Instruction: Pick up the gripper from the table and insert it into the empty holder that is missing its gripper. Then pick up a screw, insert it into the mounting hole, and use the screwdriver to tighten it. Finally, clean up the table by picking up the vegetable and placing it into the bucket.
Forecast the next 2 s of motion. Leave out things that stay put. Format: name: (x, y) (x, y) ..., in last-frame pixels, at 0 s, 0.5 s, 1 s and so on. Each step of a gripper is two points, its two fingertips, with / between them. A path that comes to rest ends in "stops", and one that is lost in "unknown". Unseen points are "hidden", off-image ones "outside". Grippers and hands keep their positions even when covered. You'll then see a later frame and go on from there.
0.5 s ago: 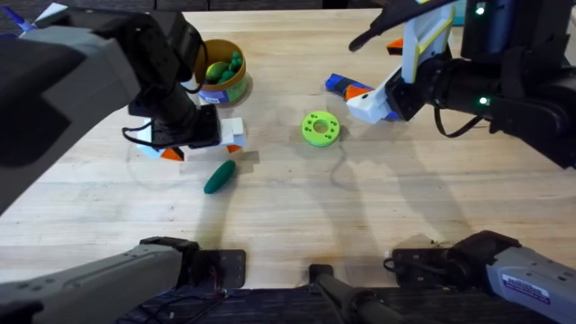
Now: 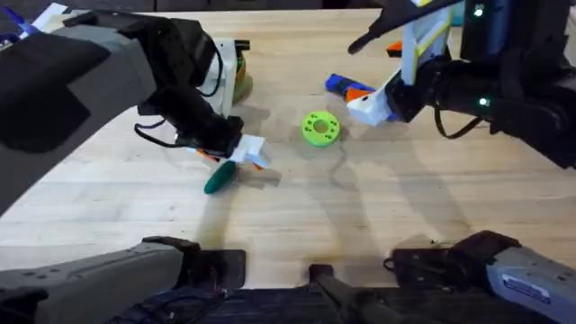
left gripper: (219, 162)/(258, 170) (214, 162)/(253, 176) (205, 166)/(246, 180) (203, 170)/(244, 184) (206, 173)/(247, 188)

